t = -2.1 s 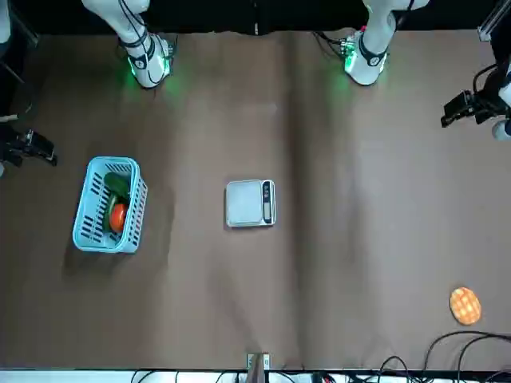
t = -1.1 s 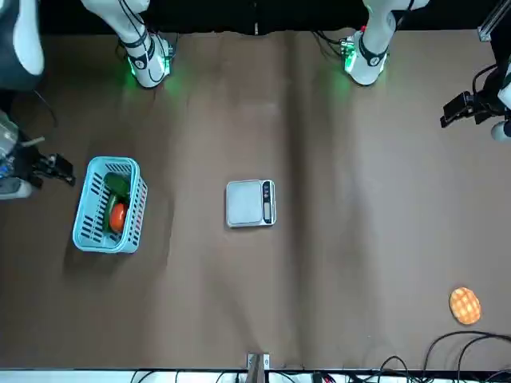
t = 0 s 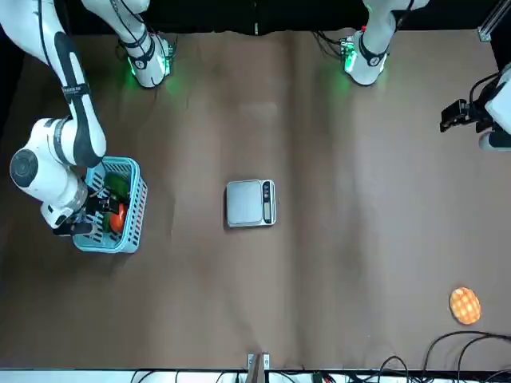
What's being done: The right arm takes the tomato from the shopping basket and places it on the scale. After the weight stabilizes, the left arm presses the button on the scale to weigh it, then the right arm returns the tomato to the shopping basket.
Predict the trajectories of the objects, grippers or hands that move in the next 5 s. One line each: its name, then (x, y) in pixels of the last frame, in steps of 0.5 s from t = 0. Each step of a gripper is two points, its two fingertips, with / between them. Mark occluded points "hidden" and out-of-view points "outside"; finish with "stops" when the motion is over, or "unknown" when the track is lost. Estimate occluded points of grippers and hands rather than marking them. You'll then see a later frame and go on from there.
red tomato: (118, 217) (118, 217) (118, 217) (118, 217) (118, 217) (109, 219) (112, 205) (166, 195) (217, 191) (238, 197) (239, 199)
left gripper: (118, 213)/(117, 204) (121, 216)/(119, 205) (123, 217)/(117, 209) (124, 214)/(112, 213) (123, 214)/(112, 212) (116, 213)/(106, 210) (122, 197)/(111, 196) (174, 187)/(162, 187) (223, 185)/(212, 186) (242, 193)/(233, 192) (243, 194)/(234, 193)
right gripper: (442, 132)/(441, 124) (432, 143)/(433, 135) (426, 153)/(426, 145) (424, 149)/(424, 141) (418, 140)/(418, 132) (413, 147)/(414, 139) (407, 156)/(408, 150) (399, 171)/(400, 165) (381, 186)/(381, 181) (351, 196)/(351, 190) (322, 198)/(322, 193)

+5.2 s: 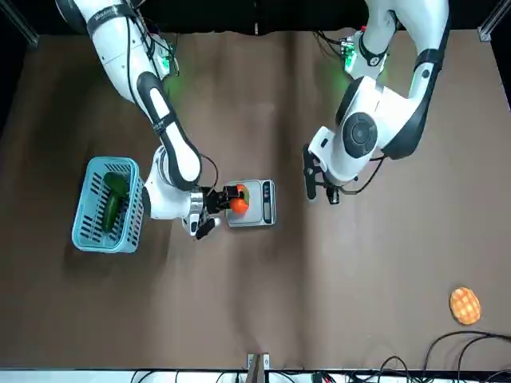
left gripper: (243, 195)/(234, 194) (235, 200)/(227, 197) (207, 219)/(201, 214) (180, 238)/(174, 231) (133, 229)/(129, 219) (95, 199)/(93, 190) (82, 183)/(82, 176) (73, 173)/(73, 166) (64, 163)/(64, 156) (54, 154)/(55, 146) (54, 155)/(54, 147)
right gripper: (311, 199)/(310, 195) (290, 202)/(289, 198) (276, 201)/(275, 196) (262, 199)/(261, 195) (251, 195)/(251, 192) stops

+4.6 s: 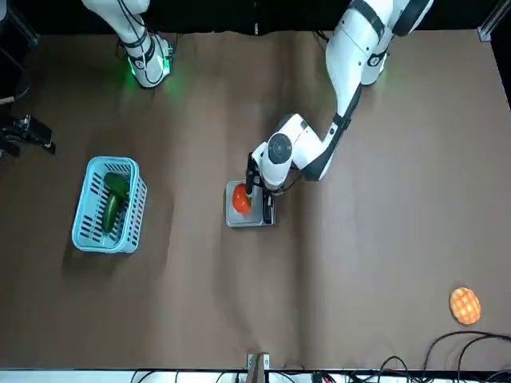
left gripper: (54, 154)/(55, 146) (53, 155)/(54, 147) (52, 156)/(53, 148) (52, 155)/(53, 148) (52, 155)/(53, 148) (72, 158)/(72, 150) (92, 162)/(92, 152) (122, 170)/(122, 159) (193, 194)/(193, 184) (230, 196)/(229, 186) (248, 196)/(238, 189)
right gripper: (249, 195)/(248, 192) (249, 195)/(248, 192) (249, 195)/(248, 192) (249, 196)/(248, 193) (248, 195)/(247, 191) (272, 205)/(271, 201) (297, 216)/(295, 211) (333, 226)/(331, 221) (382, 217)/(380, 212) (400, 206)/(398, 200) (408, 167)/(408, 158)

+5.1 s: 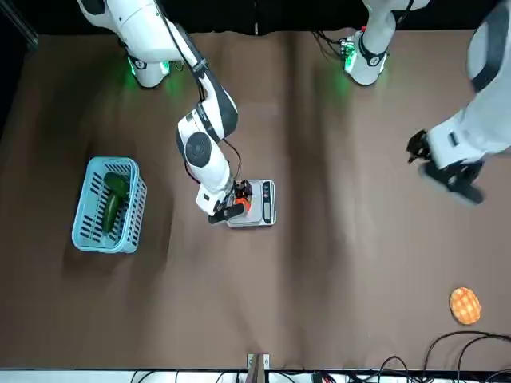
red tomato: (242, 199) (242, 199) (241, 199) (211, 200) (162, 201) (112, 203) (103, 205) (114, 208) (116, 208) (115, 209) (118, 216)
left gripper: (250, 196)/(239, 190) (253, 194)/(239, 190) (251, 195)/(238, 192) (221, 196)/(209, 193) (172, 198)/(160, 193) (123, 199)/(112, 194) (113, 202)/(103, 198) (123, 207)/(113, 203) (126, 207)/(114, 204) stops
right gripper: (410, 162)/(410, 152) (422, 150)/(421, 142) (428, 144)/(427, 136) (428, 140)/(427, 132) (427, 137)/(425, 129) (425, 134)/(423, 126) (428, 132)/(426, 124) (434, 132)/(432, 124) (444, 132)/(442, 124) (430, 129)/(427, 121) (432, 129)/(430, 121)

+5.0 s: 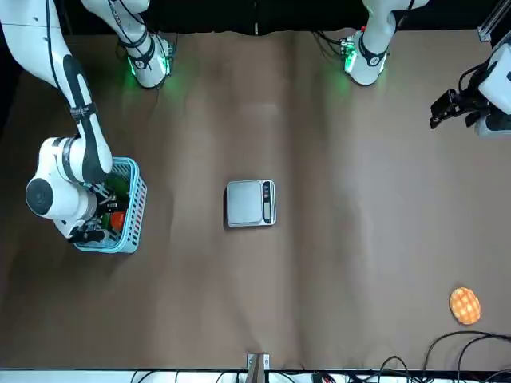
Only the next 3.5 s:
left gripper: (128, 207)/(111, 203) (124, 207)/(109, 203) (88, 204)/(87, 193) (78, 162)/(78, 153) (65, 162)/(66, 155) (66, 162)/(67, 155) (69, 160)/(71, 152) (69, 158)/(70, 150)

